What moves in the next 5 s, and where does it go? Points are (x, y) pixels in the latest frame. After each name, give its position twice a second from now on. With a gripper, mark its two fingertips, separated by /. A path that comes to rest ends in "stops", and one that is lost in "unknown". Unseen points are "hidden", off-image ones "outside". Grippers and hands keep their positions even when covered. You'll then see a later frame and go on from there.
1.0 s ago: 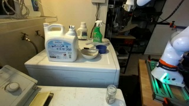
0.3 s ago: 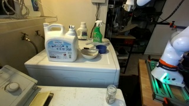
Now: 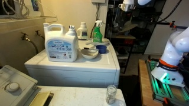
marker with black cap: (90, 49) (90, 49) (90, 49) (90, 49) (90, 49) (90, 49) (90, 49) (90, 47) (90, 44) (94, 43) (101, 45)
gripper: (122, 27)/(120, 30) (119, 33)/(122, 38) (105, 33)/(105, 36) (97, 34)/(96, 38) (92, 43)/(90, 47) (91, 46)/(90, 49) (91, 47)/(91, 50) (91, 50)/(91, 50) (90, 45)/(90, 46) (95, 41)/(95, 42) (103, 45)/(102, 45)

